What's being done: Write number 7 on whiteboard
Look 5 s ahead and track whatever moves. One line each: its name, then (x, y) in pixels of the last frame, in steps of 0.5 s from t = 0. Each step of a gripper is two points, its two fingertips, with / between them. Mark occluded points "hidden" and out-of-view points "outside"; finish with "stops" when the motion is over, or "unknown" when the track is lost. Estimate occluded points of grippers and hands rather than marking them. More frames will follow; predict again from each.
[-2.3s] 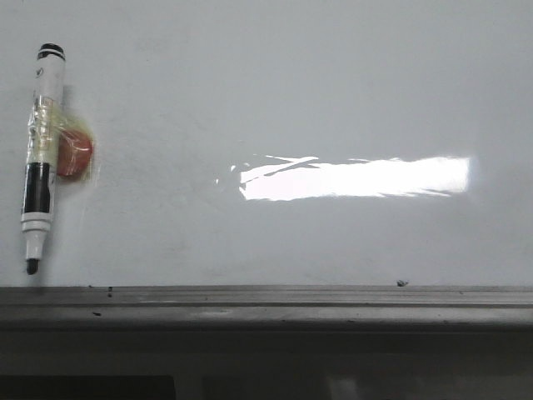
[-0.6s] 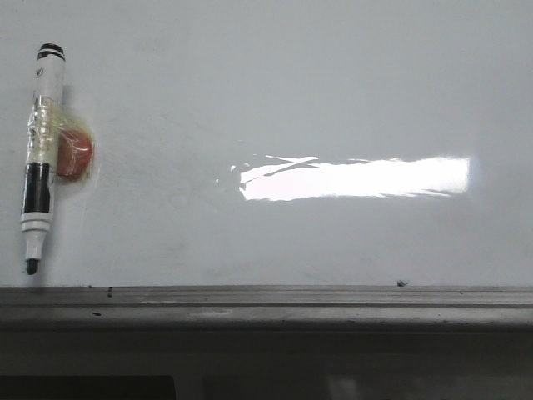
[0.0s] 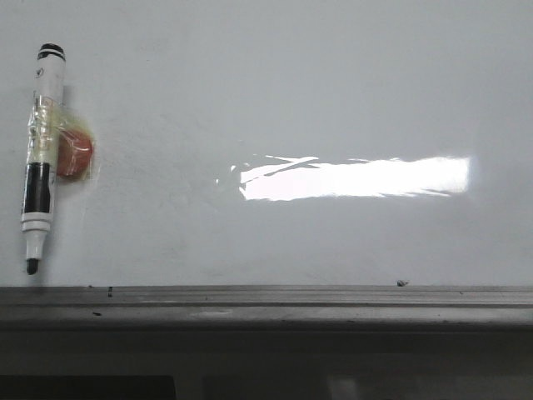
black marker with taped red magnet: (46, 154) (46, 154) (46, 154) (46, 154) (46, 154) (47, 154) (72, 130) (93, 97) (97, 92) (97, 95) (91, 71)
left gripper: outside outside outside outside outside (66, 190)/(17, 220) (88, 187)/(59, 197) (102, 196)/(108, 164) (103, 202)/(117, 160) (103, 204)/(117, 162) (104, 190)/(121, 140)
right gripper: outside outside outside outside outside outside outside outside (12, 0)/(154, 12) (25, 59)/(148, 47) (29, 49)/(116, 35)

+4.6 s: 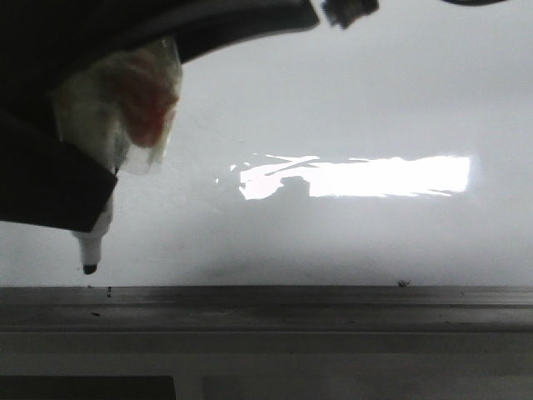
black marker with taped red magnet: (97, 96) (90, 65) (182, 3) (301, 4) (314, 15) (361, 15) (354, 48) (268, 36) (116, 7) (54, 46) (42, 78)
left gripper: (103, 204)/(117, 162) (104, 187)/(122, 135) outside outside outside outside outside outside (48, 100)/(64, 82) (54, 153)/(82, 112) (61, 196)/(93, 141)
right gripper: (29, 79)/(146, 58) (29, 42)/(108, 29) outside outside (292, 5)/(325, 2) (340, 6)/(372, 6) (327, 36)/(361, 33) outside outside (4, 21)/(75, 4) (4, 23)/(75, 6)

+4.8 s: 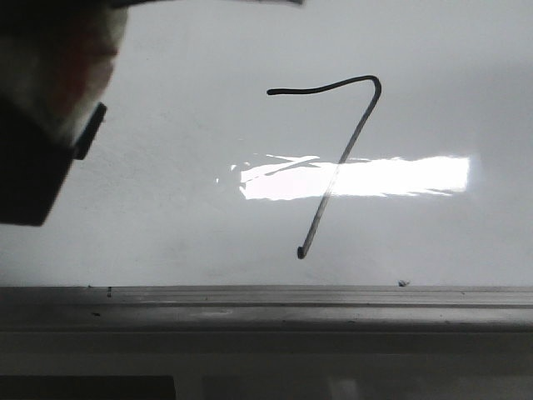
black marker with taped red magnet: (42, 73) (42, 84) (43, 96) (52, 94) (73, 85) (105, 77) (137, 70) (157, 66) (153, 77) (147, 94) (162, 98)
left gripper: (58, 190)/(94, 132) (66, 204)/(92, 156) (74, 218)/(90, 180) (88, 194)/(86, 174) (111, 158)/(93, 153) (139, 142)/(119, 141) (168, 125)/(144, 128) (187, 118)/(162, 122) (183, 128)/(158, 134) (178, 142)/(153, 150) (201, 140)/(168, 150)

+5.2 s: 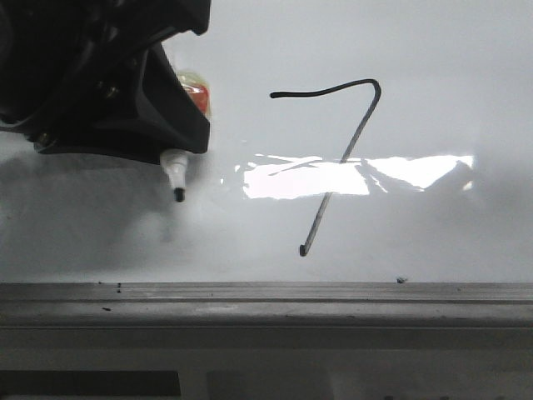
black marker with taped red magnet: (165, 100) (175, 126) stops
left gripper: (207, 138)/(171, 150) (256, 105)/(167, 143) (144, 40)/(51, 88) outside outside outside outside outside outside outside outside

